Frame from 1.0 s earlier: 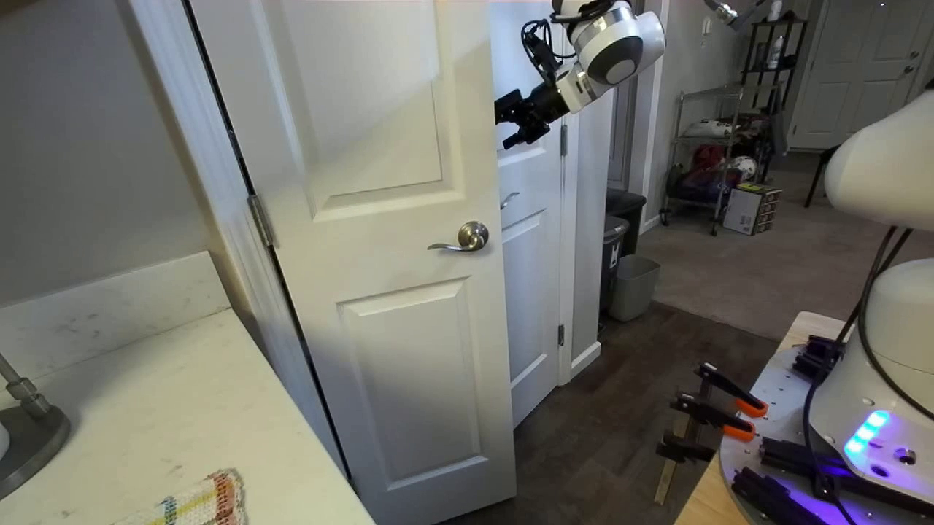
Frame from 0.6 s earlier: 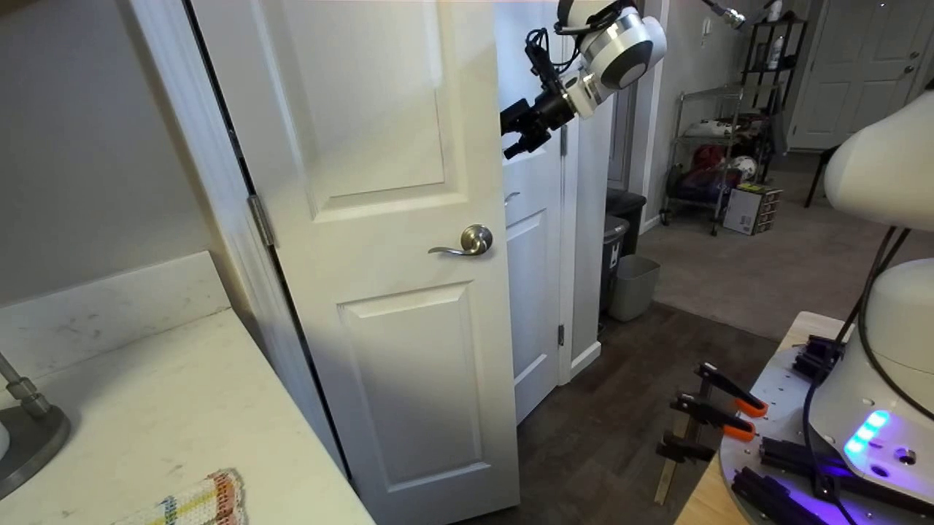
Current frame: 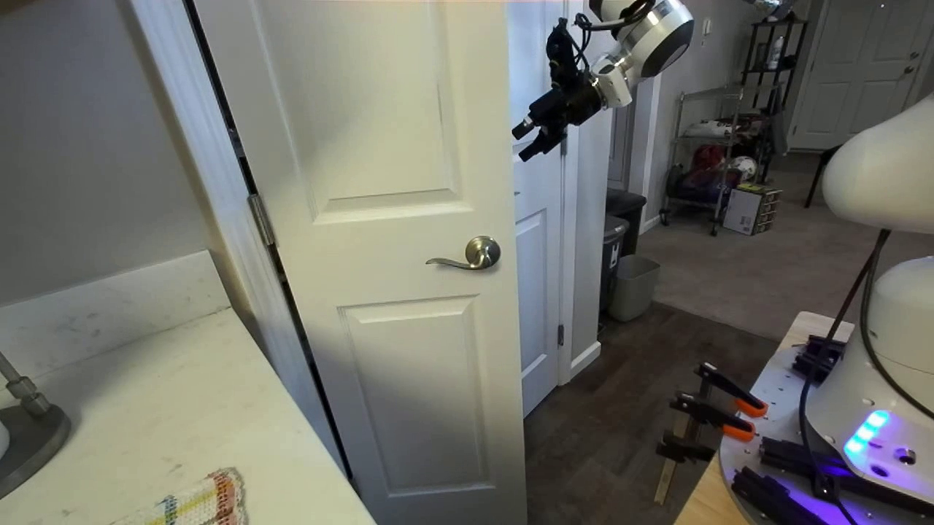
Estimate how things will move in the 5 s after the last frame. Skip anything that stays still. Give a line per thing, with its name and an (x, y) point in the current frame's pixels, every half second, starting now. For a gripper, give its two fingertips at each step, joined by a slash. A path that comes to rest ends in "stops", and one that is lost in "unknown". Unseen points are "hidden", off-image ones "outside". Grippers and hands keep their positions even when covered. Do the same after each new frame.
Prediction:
white panel door with lever handle: (393, 238) (393, 239) (394, 239) (394, 239) (395, 240) (395, 241) (395, 243) (394, 244) (391, 244) (376, 246) (359, 248)
gripper: (515, 138)/(521, 160) (539, 132)/(542, 153) (525, 133)/(532, 149) (507, 140)/(518, 152) (497, 140)/(505, 156) (494, 130)/(493, 156) (480, 136)/(479, 162) (471, 143)/(471, 168) (466, 145)/(465, 171) (428, 155)/(425, 185) (405, 158)/(402, 191)

